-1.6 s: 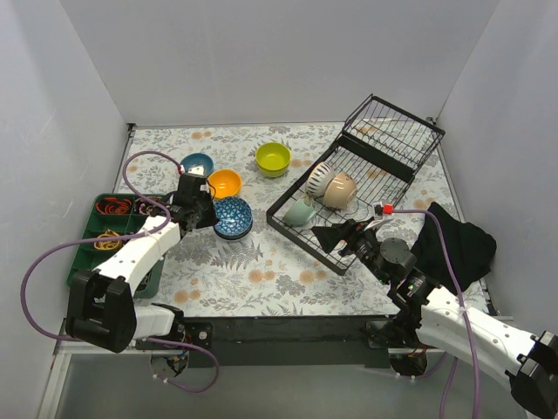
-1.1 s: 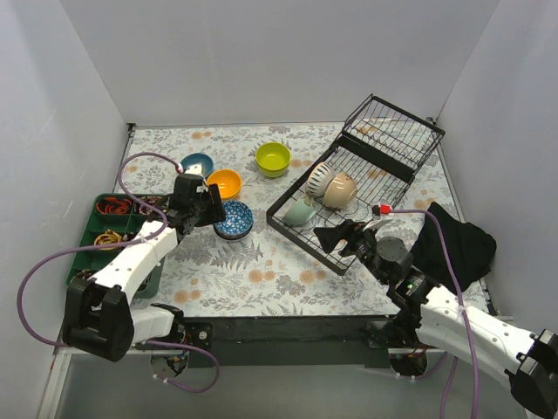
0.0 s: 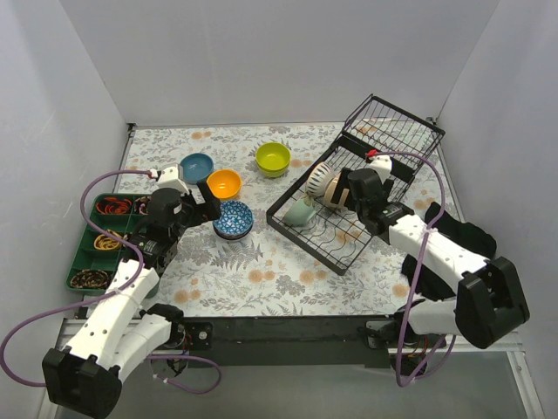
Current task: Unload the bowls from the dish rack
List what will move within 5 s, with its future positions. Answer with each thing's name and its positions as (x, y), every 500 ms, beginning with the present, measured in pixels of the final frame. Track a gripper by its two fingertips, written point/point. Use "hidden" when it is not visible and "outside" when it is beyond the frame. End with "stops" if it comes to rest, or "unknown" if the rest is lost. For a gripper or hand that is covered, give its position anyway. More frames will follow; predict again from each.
tan bowl with white inside: (340, 190) (340, 190) (340, 190) (343, 189) (351, 196) (351, 204) (343, 196) (325, 203) (307, 215) (292, 229) (276, 244)
robot's left gripper: (188, 206)/(218, 199) (189, 206)/(219, 200) (190, 206)/(221, 200) (192, 207)/(222, 201) (196, 208)/(225, 203) (206, 210)/(234, 207) (231, 209)/(253, 204) (269, 213)/(289, 207) (291, 219)/(307, 212) (296, 216)/(298, 216) (255, 235)/(258, 235)
robot's right gripper: (338, 191)/(367, 198) (328, 188)/(355, 196) (328, 190)/(350, 197) (331, 189)/(354, 196) (339, 187)/(362, 194) (338, 200)/(360, 207) (339, 194)/(359, 200) (325, 200)/(341, 203) (317, 211)/(328, 212) (318, 215)/(327, 215) (327, 218)/(342, 217)

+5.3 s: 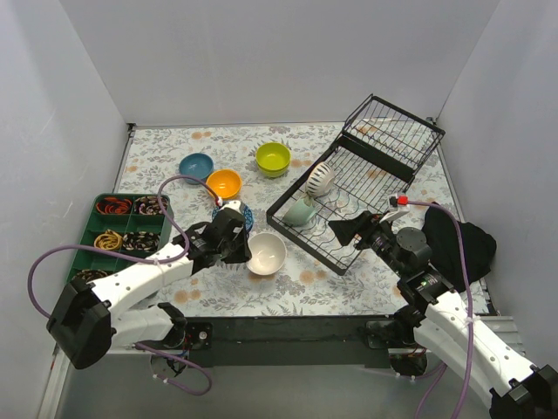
robot's left gripper: (247, 254)/(250, 254) (244, 263)/(247, 263) (240, 258)/(257, 257) (230, 218)/(262, 219) (195, 209)/(225, 202) (193, 210)/(223, 202) (194, 210)/(224, 203) (195, 209)/(225, 202) (197, 210)/(227, 203) (206, 211)/(235, 205) (233, 217)/(256, 210)
robot's right gripper: (330, 221)/(348, 220) (330, 222)/(348, 221) (326, 225)/(346, 225) (311, 219)/(335, 223) (297, 214)/(322, 222) (287, 206)/(311, 217) (288, 205)/(309, 217) (287, 205)/(308, 214) (289, 203)/(312, 211) (297, 205)/(319, 211) (288, 219)/(305, 217)

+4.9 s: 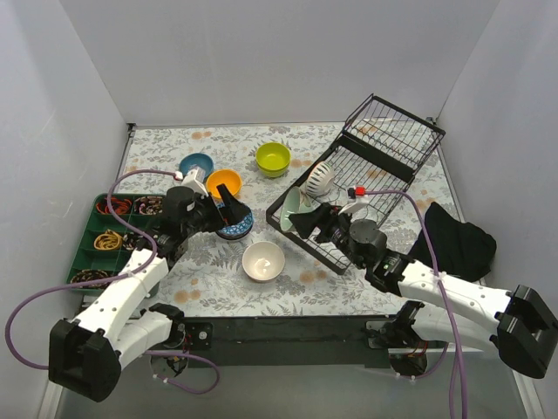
pale green bowl: (296, 209) (285, 218) (283, 225) (269, 233) (261, 247) (264, 258) stops
robot's left gripper: (226, 216)/(250, 209) (258, 220)/(277, 214) (271, 223)/(272, 223) (243, 226)/(246, 226) (242, 248)/(245, 248) (246, 257)/(253, 256) (235, 249)/(264, 248) (221, 217)/(252, 216) (193, 208)/(224, 203) stops
robot's right gripper: (291, 215)/(309, 214) (283, 226)/(296, 221) (288, 230)/(298, 225) (302, 229)/(316, 222) (315, 225)/(335, 221) (314, 227)/(335, 223) (313, 225)/(339, 223) (319, 196)/(347, 199) (308, 176)/(335, 183) (307, 173)/(331, 182) (311, 177)/(330, 183)

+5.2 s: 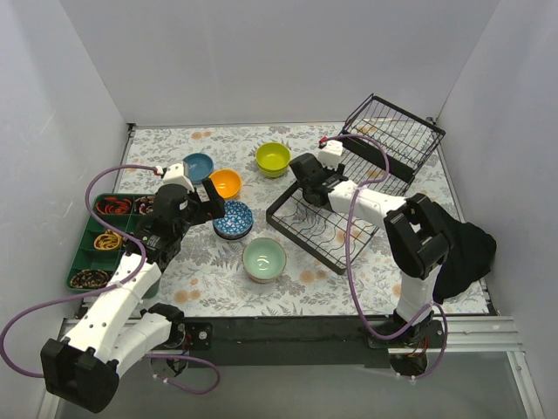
white striped bowl: hidden hidden (302, 202) (290, 214) (285, 219) (281, 230) (258, 236) (260, 253) stops
robot's left gripper: (192, 205)/(222, 199) (198, 207)/(228, 201) (218, 208)/(244, 206) (246, 216)/(269, 213) (265, 221)/(274, 220) (265, 229)/(267, 229) (240, 239)/(242, 238) (241, 254)/(243, 254) (241, 255)/(243, 255) (236, 252)/(256, 251) (227, 227)/(258, 224)
robot's right gripper: (313, 178)/(332, 183) (323, 179)/(343, 184) (308, 198)/(324, 200) (293, 217)/(301, 214) (290, 224)/(296, 220) (290, 231)/(296, 226) (310, 223)/(327, 217) (322, 224)/(343, 220) (323, 225)/(344, 220) (323, 225)/(345, 221) (328, 194)/(354, 192)

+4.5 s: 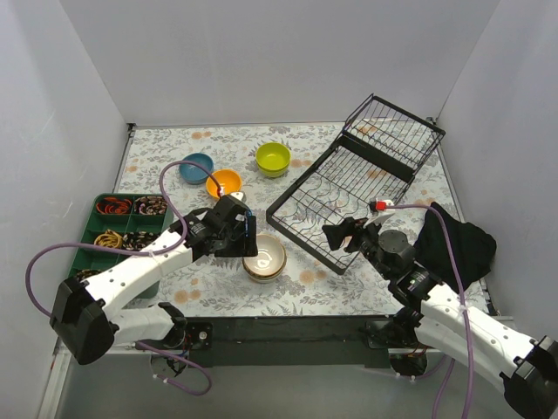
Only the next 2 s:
robot's left gripper: (236, 252)/(256, 251) (227, 227)/(258, 223) (163, 202)/(194, 190) (110, 220)/(144, 210) (125, 223)/(158, 213)
robot's right gripper: (323, 225)/(345, 221) (328, 194)/(354, 192) (394, 183)/(426, 192) (426, 204)/(461, 211) (424, 212)/(460, 218)

